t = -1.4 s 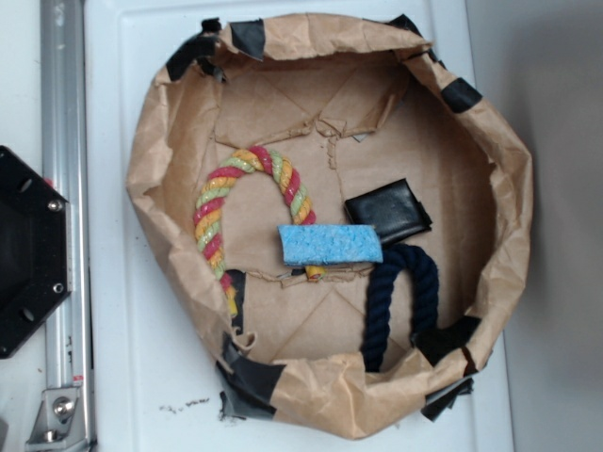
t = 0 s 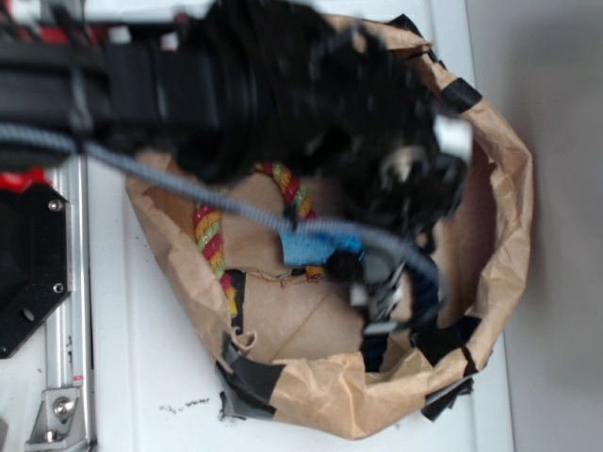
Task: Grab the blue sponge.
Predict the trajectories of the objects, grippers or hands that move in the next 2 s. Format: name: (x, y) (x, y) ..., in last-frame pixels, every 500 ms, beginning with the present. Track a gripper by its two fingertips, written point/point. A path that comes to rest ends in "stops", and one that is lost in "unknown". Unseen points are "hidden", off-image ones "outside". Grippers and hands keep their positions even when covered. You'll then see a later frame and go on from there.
blue sponge: (330, 244) (303, 263) (288, 275) (357, 267) (411, 257)
black robot gripper: (351, 275)/(360, 200) (304, 288)/(311, 232) (286, 294)/(292, 254) (354, 290)/(360, 242) (407, 284)/(414, 229)

